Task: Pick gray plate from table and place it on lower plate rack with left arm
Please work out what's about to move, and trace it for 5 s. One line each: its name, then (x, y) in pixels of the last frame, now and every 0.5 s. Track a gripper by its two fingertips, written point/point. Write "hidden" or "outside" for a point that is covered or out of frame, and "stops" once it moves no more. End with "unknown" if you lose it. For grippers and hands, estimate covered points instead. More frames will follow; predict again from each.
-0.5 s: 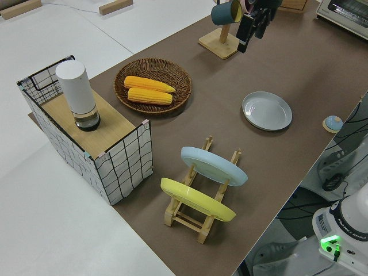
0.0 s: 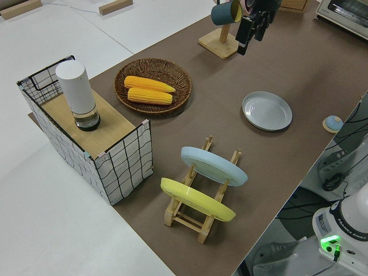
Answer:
gray plate: (267, 111) (267, 111) (267, 111) (267, 111) (266, 111) (256, 117) (245, 123) (234, 130) (231, 133) (229, 137) (227, 140)
black robot gripper: (240, 53)/(258, 40) (243, 81)/(258, 67) (246, 108)/(257, 95) (249, 133)/(257, 120) (253, 127)/(254, 123) (245, 124)/(246, 122) (235, 123)/(237, 120) (226, 121)/(228, 118) (229, 113)/(232, 109) (232, 104)/(238, 100) (236, 91)/(245, 87)

